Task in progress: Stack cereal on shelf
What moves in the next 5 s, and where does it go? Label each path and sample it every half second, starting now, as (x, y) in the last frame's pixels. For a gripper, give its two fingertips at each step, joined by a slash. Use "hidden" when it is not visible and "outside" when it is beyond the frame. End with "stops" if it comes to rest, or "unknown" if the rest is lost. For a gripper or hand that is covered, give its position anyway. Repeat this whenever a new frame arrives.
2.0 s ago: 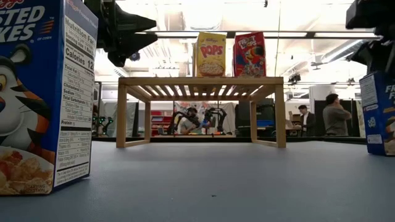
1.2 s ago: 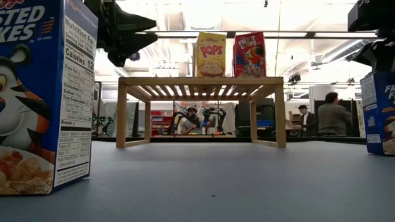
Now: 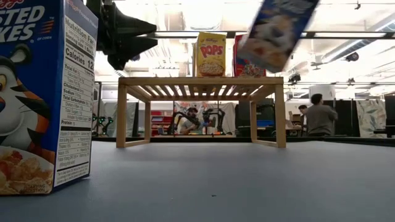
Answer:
blue Frosted Flakes box: (280, 26) (220, 42) (213, 58) (222, 62) (215, 60) (209, 57) (186, 44) (159, 28) (156, 37) (164, 59) (165, 70)
robot's left gripper: (170, 32)/(169, 20) (172, 37)/(169, 26) (205, 55)/(206, 46) (209, 48)/(209, 34) (209, 54)/(210, 44) (209, 53)/(209, 47) (193, 41)/(193, 34) (157, 8)/(157, 2) (159, 35)/(158, 29) (172, 59)/(172, 54) (170, 67)/(170, 63)
robot's right gripper: outside/(281, 6) (219, 23)/(219, 26) (211, 35)/(212, 38) (211, 36)/(212, 40) (204, 28)/(205, 32) (206, 24)/(207, 32) outside outside/(284, 7) (306, 5)/(293, 16) (306, 8)/(294, 19) (307, 11)/(294, 21)

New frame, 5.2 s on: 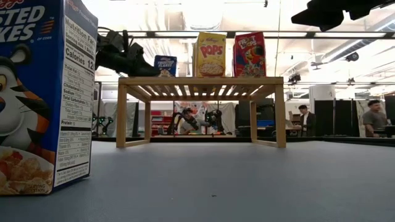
robot's left gripper: (170, 68)/(170, 63) (165, 68)/(166, 61) (132, 58)/(133, 51) (97, 32)/(95, 19) (88, 28)/(82, 13) (71, 56)/(61, 46) (70, 63)/(56, 53) (70, 72)/(59, 67) (65, 80)/(54, 76) (63, 79)/(52, 75) (63, 79)/(56, 76)

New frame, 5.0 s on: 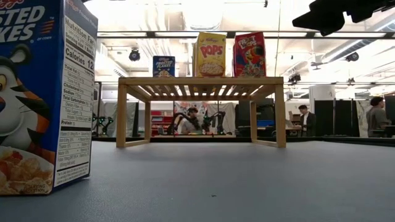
blue Frosted Flakes box: hidden hidden hidden (149, 48) (163, 55) (161, 61) (159, 64) stops
robot's left gripper: (63, 79)/(56, 76) (86, 55)/(80, 51) (136, 8)/(133, 5) (158, 34)/(157, 31) (172, 39)/(171, 36) (171, 43)/(171, 40) (166, 52)/(166, 49) (166, 52)/(166, 47) (152, 31)/(152, 26) (116, 31)/(114, 17) (114, 5)/outside
robot's right gripper: (308, 12)/(295, 24) (308, 12)/(295, 24) (308, 16)/(295, 27) (304, 25)/(293, 34) (304, 29)/(293, 38) stops

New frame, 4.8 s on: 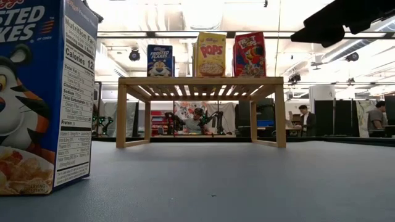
blue Frosted Flakes box: (37, 93) (37, 93) (37, 93) (37, 93) (39, 92) (43, 90) (65, 72) (137, 25) (142, 31) (142, 27) (141, 33)
robot's left gripper: (123, 12)/outside outside outside (88, 21)/outside (76, 56)/(28, 9) (76, 88)/(39, 60) (92, 70)/(68, 49) (159, 27)/(150, 14) (153, 37)/(151, 30) (152, 28)/(151, 22) (150, 35)/(150, 31)
robot's right gripper: (303, 28)/(293, 38) (302, 23)/(293, 37) (301, 19)/(292, 35) (301, 20)/(292, 35) (300, 20)/(292, 36) (299, 21)/(292, 36) (300, 24)/(292, 38) stops

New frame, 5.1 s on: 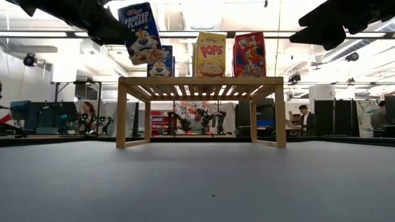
blue Frosted Flakes box: (141, 34) (145, 33) (148, 40) (150, 48) (153, 55) stops
robot's left gripper: (150, 34)/(151, 30) (154, 32)/(154, 29) (159, 46)/(159, 42) (161, 54)/(160, 49) (152, 58)/(152, 52) (133, 41)/(132, 33) (121, 9)/(118, 3) (117, 24)/(117, 24) (119, 39)/(119, 39) (120, 46)/(120, 46) (120, 50)/(120, 50)
robot's right gripper: (299, 26)/(292, 39) (299, 27)/(292, 39) (300, 30)/(292, 41) (300, 31)/(293, 43) (300, 31)/(293, 43) (300, 31)/(292, 40) (315, 17)/(305, 27) (330, 26)/(319, 34) (326, 38)/(323, 40) (321, 54)/(321, 54) (318, 65)/(318, 65)

